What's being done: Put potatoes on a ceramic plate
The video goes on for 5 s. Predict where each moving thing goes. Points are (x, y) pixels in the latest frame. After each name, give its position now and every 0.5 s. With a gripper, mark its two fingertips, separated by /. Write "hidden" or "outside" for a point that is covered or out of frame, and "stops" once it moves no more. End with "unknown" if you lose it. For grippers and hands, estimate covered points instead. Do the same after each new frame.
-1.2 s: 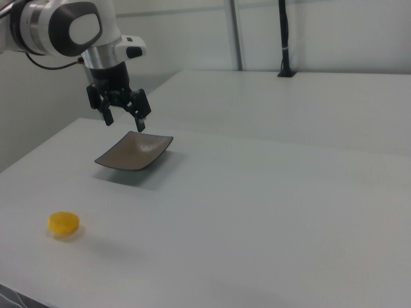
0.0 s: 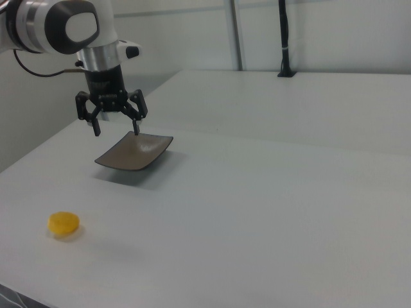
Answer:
yellow potato: (64, 223) (64, 223) (64, 223) (64, 223) (64, 223) (64, 223) (63, 222) (63, 219) (65, 211) (76, 169) (84, 138)
gripper: (137, 134)/(101, 135) (112, 152)/(75, 160) (83, 178)/(48, 189) (71, 194)/(41, 210) (74, 202)/(52, 219) (76, 208)/(57, 226) (74, 215)/(56, 233) (71, 221)/(59, 233) (72, 209)/(57, 220) (84, 169)/(65, 179) (96, 134)/(74, 139)

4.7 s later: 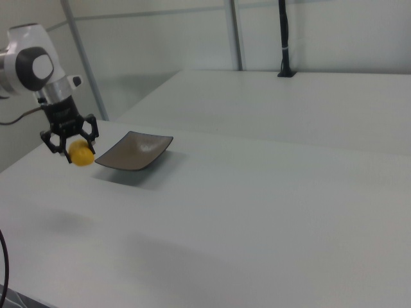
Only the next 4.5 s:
yellow potato: (81, 153) (86, 128) (103, 127) (122, 132) (129, 143) (134, 153) (136, 153) (139, 153) stops
gripper: (92, 154)/(72, 162) (96, 127)/(76, 130) (111, 119)/(93, 120) (132, 133)/(116, 134) (138, 150)/(122, 150) (144, 154)/(126, 154) (145, 146)/(122, 146) (127, 121)/(104, 122) (109, 113)/(87, 110) (117, 122)/(95, 117)

